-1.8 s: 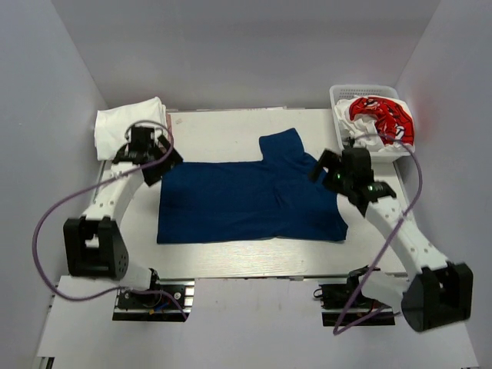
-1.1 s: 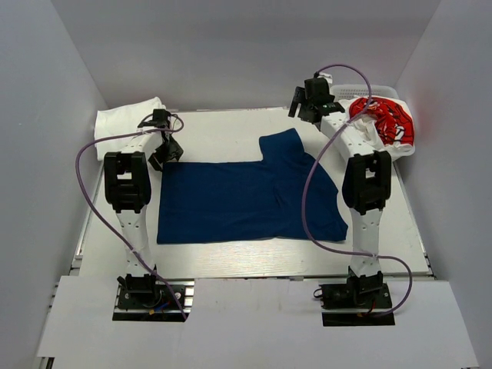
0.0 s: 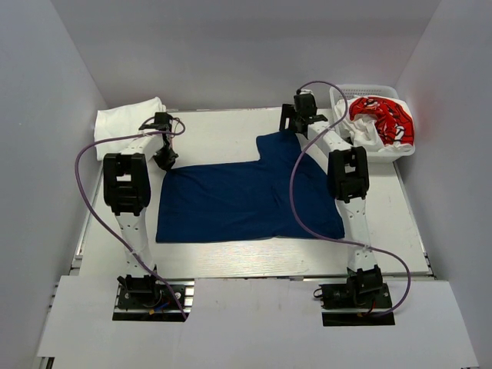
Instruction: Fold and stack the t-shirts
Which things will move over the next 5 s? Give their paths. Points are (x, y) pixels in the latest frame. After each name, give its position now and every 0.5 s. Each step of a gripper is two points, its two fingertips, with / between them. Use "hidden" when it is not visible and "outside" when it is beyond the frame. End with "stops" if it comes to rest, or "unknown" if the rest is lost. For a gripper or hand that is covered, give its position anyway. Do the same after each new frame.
navy blue t-shirt with cartoon print: (254, 198) (254, 197) (254, 197) (254, 202) (253, 209) (253, 213) (252, 214) (251, 214) (246, 201) (239, 195) (241, 193)
robot's left gripper: (167, 170)/(167, 169) (171, 168)/(171, 168) (168, 165)/(168, 165) (165, 172)/(166, 172) (161, 187)/(162, 187) (152, 200)/(165, 190) (151, 208)/(170, 190) (164, 224)/(183, 209) (172, 230)/(193, 219) (190, 253)/(216, 246) (201, 241)/(225, 243)
robot's right gripper: (284, 127)/(303, 128) (288, 129)/(288, 129) (296, 134)/(296, 134) (303, 150)/(303, 150) (329, 178)/(329, 178) (330, 194)/(330, 194) (318, 198)/(342, 203) (290, 204)/(312, 207) (278, 168)/(299, 172) (263, 147)/(282, 147) (269, 154)/(290, 154)

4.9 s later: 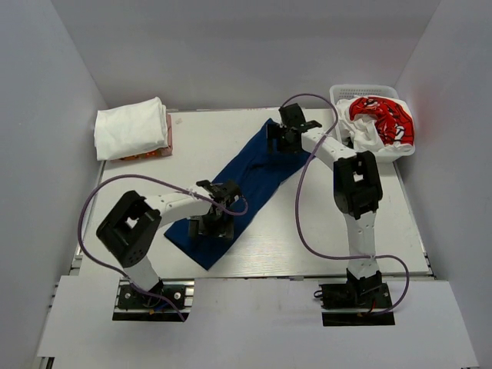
navy blue t-shirt with cartoon print: (239, 194) (249, 189) (260, 184) (264, 183) (264, 183) (264, 183) (263, 185) (262, 186) (262, 186) (263, 172) (262, 160)
robot's left gripper: (199, 240)/(223, 242) (213, 243)/(237, 248) (261, 236)/(283, 242) (233, 225)/(257, 229) (217, 242)/(240, 242) (228, 249)/(237, 249) (231, 254)/(231, 254) (231, 257)/(231, 257) (228, 257)/(228, 257) (238, 216)/(238, 216) (235, 169)/(235, 169)
robot's right gripper: (269, 153)/(290, 153) (264, 151)/(284, 151) (262, 133)/(280, 133) (274, 115)/(296, 114) (279, 210)/(300, 209) (277, 222)/(298, 222) (275, 237)/(296, 235) (274, 261)/(290, 261) (281, 261)/(281, 261) (281, 220)/(281, 220) (279, 171)/(279, 171)

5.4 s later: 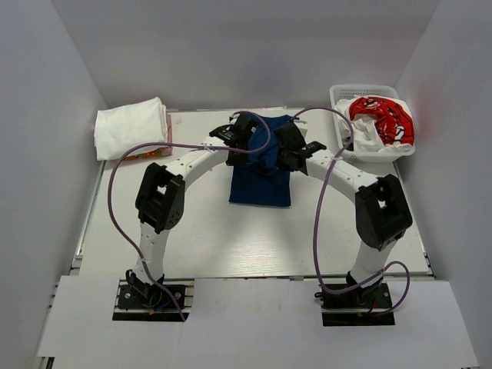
navy blue t-shirt with cartoon print: (262, 159) (263, 159) (263, 159) (263, 159) (263, 159) (264, 159) (265, 159) (262, 164) (260, 171) (260, 168) (261, 162)
robot's left gripper: (238, 164)/(238, 164) (229, 152)/(251, 151) (203, 176)/(227, 171) (190, 203)/(214, 197) (207, 204)/(230, 200) (223, 199)/(233, 198) (234, 200)/(234, 200) (234, 202)/(234, 202) (232, 215)/(232, 215) (233, 167)/(233, 167) (231, 135)/(231, 135)
robot's right gripper: (282, 165)/(282, 165) (269, 156)/(290, 159) (254, 173)/(274, 174) (226, 147)/(243, 149) (266, 159)/(285, 162) (281, 190)/(301, 194) (281, 198)/(301, 204) (286, 202)/(286, 202) (285, 215)/(285, 215) (284, 175)/(284, 175) (290, 144)/(290, 144)

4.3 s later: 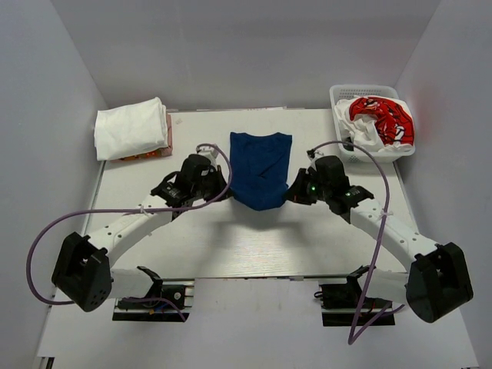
navy blue t-shirt with cartoon print: (260, 171) (261, 164) (262, 158) (263, 154) (263, 154) (263, 153) (244, 146) (205, 135) (183, 125) (168, 114) (151, 105)
robot's left gripper: (233, 192)/(233, 192) (233, 145)/(233, 145) (235, 126)/(235, 126) (223, 133)/(242, 127) (229, 156)/(247, 152) (244, 151)/(248, 151) (228, 146)/(228, 146) (192, 124)/(192, 124) (171, 113)/(171, 113) (158, 92)/(159, 92) (133, 88)/(133, 88)
robot's right gripper: (283, 196)/(283, 196) (288, 152)/(288, 152) (290, 132)/(290, 132) (279, 123)/(296, 130) (288, 134)/(306, 141) (285, 144)/(301, 151) (290, 160)/(307, 167) (298, 159)/(316, 165) (299, 160)/(318, 166) stops

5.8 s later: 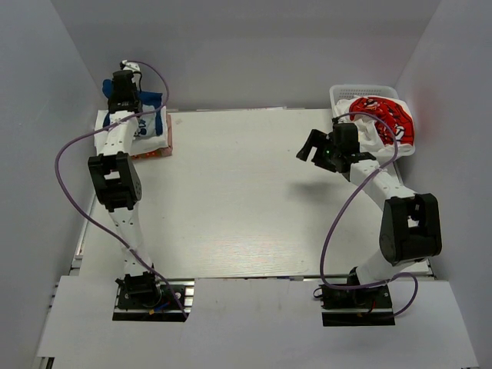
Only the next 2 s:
navy blue t-shirt with cartoon print: (135, 114) (130, 121) stops
robot's left gripper: (113, 101)/(120, 102) (110, 100)/(133, 102) (130, 97)/(153, 97) (165, 115)/(184, 117) (175, 116)/(194, 118)
robot's right gripper: (298, 155)/(317, 163) (296, 157)/(315, 164) (302, 157)/(323, 162) (302, 165)/(323, 171) (303, 165)/(324, 170)

